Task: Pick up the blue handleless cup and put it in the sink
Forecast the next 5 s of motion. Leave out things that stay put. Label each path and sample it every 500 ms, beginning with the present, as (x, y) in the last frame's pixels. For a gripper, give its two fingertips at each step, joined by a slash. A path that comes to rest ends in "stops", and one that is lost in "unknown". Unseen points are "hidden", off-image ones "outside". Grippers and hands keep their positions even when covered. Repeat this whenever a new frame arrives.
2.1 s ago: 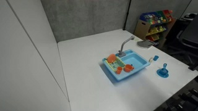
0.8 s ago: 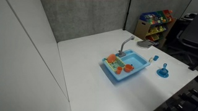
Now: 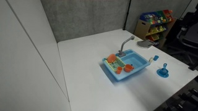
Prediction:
gripper: outside/(184, 36) (192, 37)/(176, 36) (183, 43)/(168, 41) (180, 44)/(166, 42) (179, 44)/(165, 42) (173, 45)/(161, 41) (171, 48)/(160, 44) (170, 51)/(160, 48) (165, 54)/(156, 50) (162, 55)/(154, 52) (161, 57)/(153, 54)

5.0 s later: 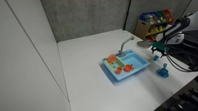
blue handleless cup: (156, 58) (156, 58) (155, 58) (155, 54) (154, 50) (154, 51) (154, 54) (154, 55) (153, 55) (148, 53) (142, 52)
gripper: (161, 57)/(153, 54) (161, 58)/(153, 55) (158, 59)/(153, 56) (157, 56)/(154, 54) (157, 49)/(153, 47) (156, 50)/(152, 49) (157, 54)/(152, 54) (156, 54)/(151, 54) (156, 54)/(152, 54) (151, 52)/(147, 52) (143, 50)/(139, 51)

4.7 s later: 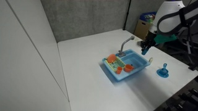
blue handleless cup: (145, 51) (139, 52) (136, 54) (135, 57) (134, 59) (133, 60) stops
gripper: (147, 50)/(143, 51) (140, 50)/(137, 51) (138, 53)/(134, 54) (136, 56)/(133, 57) (135, 58)/(132, 59) (135, 59)/(132, 60) (134, 59)/(131, 60) (135, 59)/(131, 60) (137, 57)/(130, 58) (141, 54)/(133, 56) (145, 51)/(137, 54)

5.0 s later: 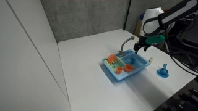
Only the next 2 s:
gripper: (145, 51)/(137, 54) (151, 48)/(142, 51) (162, 43)/(152, 46) (176, 37)/(165, 40) (191, 30)/(183, 33)

